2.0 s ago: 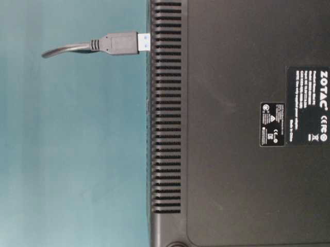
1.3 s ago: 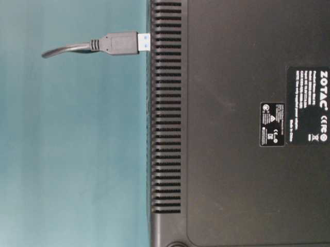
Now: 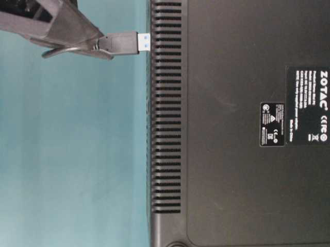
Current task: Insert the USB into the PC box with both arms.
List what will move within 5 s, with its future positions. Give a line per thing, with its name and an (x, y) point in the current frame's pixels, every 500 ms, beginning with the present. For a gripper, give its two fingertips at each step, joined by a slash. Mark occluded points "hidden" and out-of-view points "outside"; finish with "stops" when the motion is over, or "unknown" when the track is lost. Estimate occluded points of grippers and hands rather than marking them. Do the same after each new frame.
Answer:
black USB plug with cable: (122, 43) (122, 43) (122, 43) (116, 47) (99, 67) (109, 100) (120, 111) (120, 110) (120, 109) stops
black robot gripper: (101, 37)/(111, 57) (112, 38)/(122, 55) (117, 43)/(119, 47) (112, 47)/(113, 49) (92, 68)/(95, 69) (103, 99)/(105, 99) (114, 110)/(116, 109) (115, 108)/(117, 107) (116, 108)/(119, 107) (119, 107)/(121, 106) (122, 105)/(124, 104)

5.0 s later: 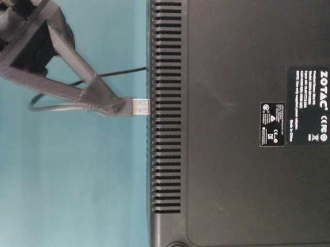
black USB plug with cable: (120, 107) (126, 106) (126, 106) (126, 106) (126, 105) (126, 105) (126, 105) (126, 105) (126, 107) (127, 109) (129, 109)
black robot gripper: (122, 105)/(124, 104) (130, 103)/(131, 103) (130, 104)/(132, 103) (126, 102)/(129, 103) (122, 100)/(125, 102) (104, 103)/(109, 102) (87, 113)/(99, 111) (82, 117)/(94, 112) (85, 121)/(96, 116) (89, 125)/(100, 119) (92, 125)/(102, 120)

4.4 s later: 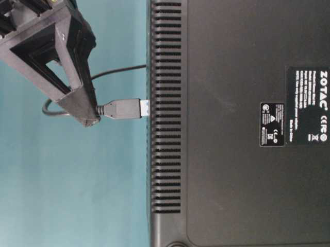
black robot gripper: (89, 125)/(100, 119) (91, 125)/(102, 120) (93, 126)/(104, 120) (96, 126)/(107, 120) (97, 127)/(108, 120) (98, 127)/(109, 120) (98, 126)/(109, 120) (99, 127)/(110, 120) (100, 127)/(110, 120) (100, 126)/(111, 120) (131, 116)/(141, 110)

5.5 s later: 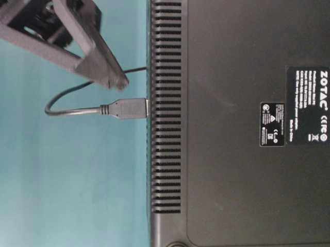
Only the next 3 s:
black robot gripper: (114, 87)/(127, 85) (88, 54)/(95, 50) outside outside outside outside outside

